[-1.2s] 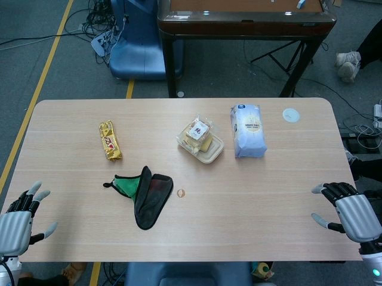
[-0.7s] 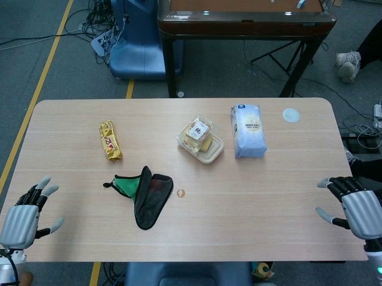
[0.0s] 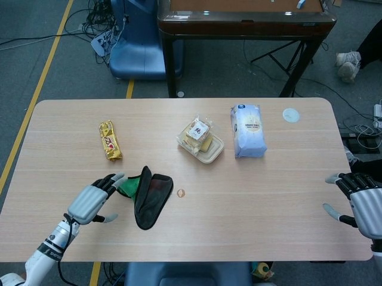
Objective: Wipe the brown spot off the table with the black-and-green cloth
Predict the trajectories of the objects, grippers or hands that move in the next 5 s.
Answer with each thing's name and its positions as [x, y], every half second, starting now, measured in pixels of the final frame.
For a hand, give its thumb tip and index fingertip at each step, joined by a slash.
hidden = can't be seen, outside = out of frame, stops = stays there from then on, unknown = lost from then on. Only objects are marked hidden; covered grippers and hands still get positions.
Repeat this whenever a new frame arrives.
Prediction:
black-and-green cloth: [146, 194] [146, 194] [146, 194] [144, 198] [147, 200] [165, 200] [181, 203] [175, 198] [167, 192] [170, 195] [180, 200]
left robot hand: [117, 214]/[127, 178] [137, 216]/[150, 181] [143, 212]/[156, 180] [145, 210]/[152, 189] [150, 203]/[152, 189] [169, 201]/[171, 189] [187, 203]/[191, 191] [179, 196]/[184, 185] [173, 192]/[179, 183] [183, 201]/[190, 192] [195, 211]/[203, 200]
right robot hand: [324, 204]/[325, 181] [326, 206]/[329, 183] [330, 207]/[333, 183] [330, 206]/[334, 183] [331, 207]/[334, 183] [331, 206]/[335, 183] [332, 206]/[335, 183] [331, 206]/[335, 183] [331, 206]/[334, 183] [332, 207]/[335, 183] [334, 207]/[338, 184]

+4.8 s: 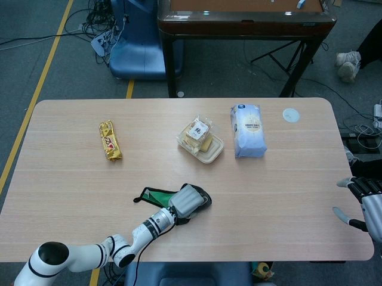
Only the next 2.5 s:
black-and-green cloth: [181, 201] [178, 198] [158, 186] [146, 181] [143, 181] [143, 181]
left robot hand: [196, 213]/[204, 203] [192, 207]/[201, 197] [171, 189]/[178, 179] [153, 180]/[159, 166] [140, 178]/[146, 151] [110, 183]/[111, 148]
right robot hand: [333, 207]/[337, 184] [335, 207]/[339, 184] [334, 207]/[338, 184] [332, 206]/[335, 183] [330, 205]/[333, 181] [326, 203]/[328, 179]

